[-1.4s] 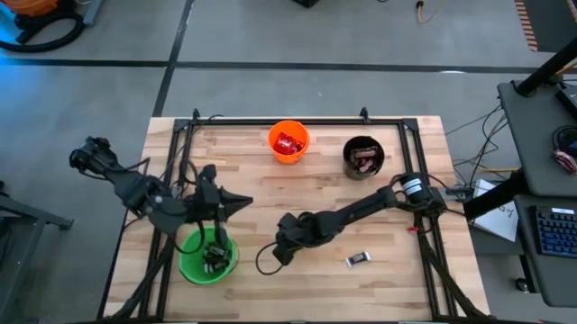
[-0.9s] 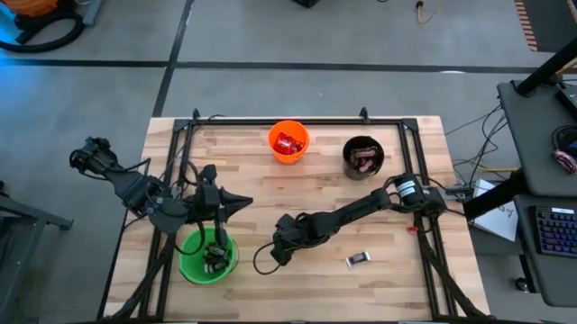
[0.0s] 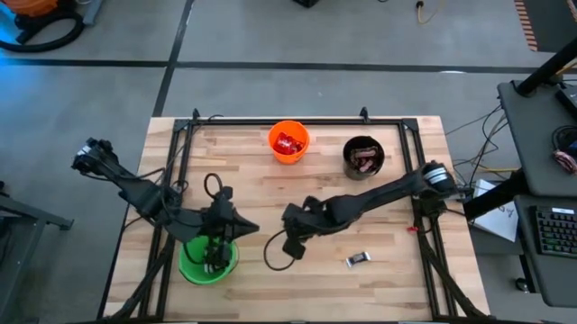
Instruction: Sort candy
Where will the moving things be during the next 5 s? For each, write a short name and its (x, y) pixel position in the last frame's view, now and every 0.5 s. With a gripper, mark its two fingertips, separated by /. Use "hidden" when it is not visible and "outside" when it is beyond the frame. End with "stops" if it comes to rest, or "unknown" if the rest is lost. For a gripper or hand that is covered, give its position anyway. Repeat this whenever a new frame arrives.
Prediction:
dark brown wrapped candy bar: hidden hidden hidden (289, 212) hidden hidden hidden hidden hidden hidden (215, 263)
robot's left gripper: (259, 229)/(259, 229) (272, 221)/(272, 224) (278, 201)/(283, 214) (291, 205)/(293, 215) (292, 206)/(293, 206) (258, 218)/(258, 218) (210, 243)/(210, 243) (215, 249)/(215, 254) (238, 236)/(238, 245) (269, 236)/(267, 247) (259, 227)/(259, 236)
robot's right gripper: (290, 231)/(291, 230) (292, 212)/(292, 210) (291, 213)/(291, 211) (291, 212)/(291, 211) (289, 215)/(291, 207) (295, 218)/(300, 202) (295, 218)/(300, 203) (301, 224)/(306, 209) (351, 252)/(356, 239) (366, 271)/(364, 259) (360, 262)/(359, 253)

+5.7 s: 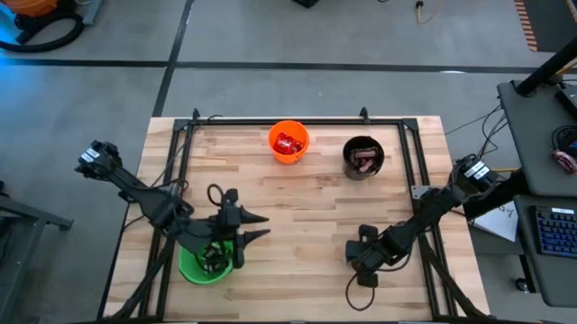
dark candy bar with silver ends: hidden (315, 240) (299, 228) (298, 226) (297, 224) (295, 223) (275, 229) hidden hidden (216, 256) (216, 256)
robot's left gripper: (269, 220)/(270, 228) (291, 244)/(291, 251) (294, 231)/(296, 237) (296, 225)/(298, 231) (297, 220)/(299, 227) (299, 223)/(299, 224) (285, 223)/(285, 224) (220, 249)/(220, 249) (213, 244)/(215, 249) (223, 240)/(225, 248) (238, 217)/(237, 225)
robot's right gripper: (356, 261)/(356, 260) (316, 244)/(316, 243) (300, 229)/(301, 227) (298, 229)/(298, 227) (297, 228)/(298, 226) (297, 228)/(297, 226) (298, 231)/(302, 219) (300, 227)/(305, 216) (301, 226)/(306, 214) (300, 228)/(304, 217) (303, 213)/(305, 199)

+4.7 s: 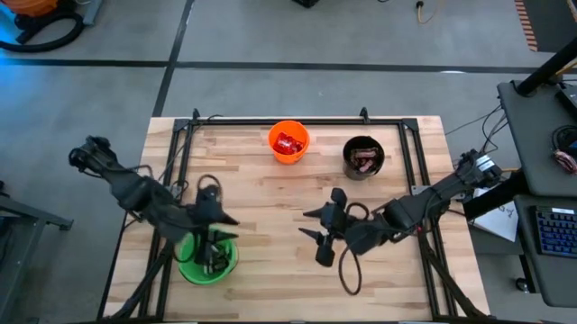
robot's left gripper: (238, 227)/(238, 237) (233, 210)/(233, 213) (228, 187)/(228, 187) (213, 170)/(213, 170) (225, 183)/(225, 183) (229, 187)/(229, 187) stops
robot's right gripper: (299, 226)/(303, 214) (313, 201)/(314, 187) (344, 182)/(344, 171) (372, 177)/(371, 166) (379, 182)/(378, 172) (372, 178)/(373, 169) (364, 186)/(366, 177) (365, 185)/(367, 175) (365, 203)/(364, 192) (367, 208)/(364, 197) (367, 207)/(364, 197)

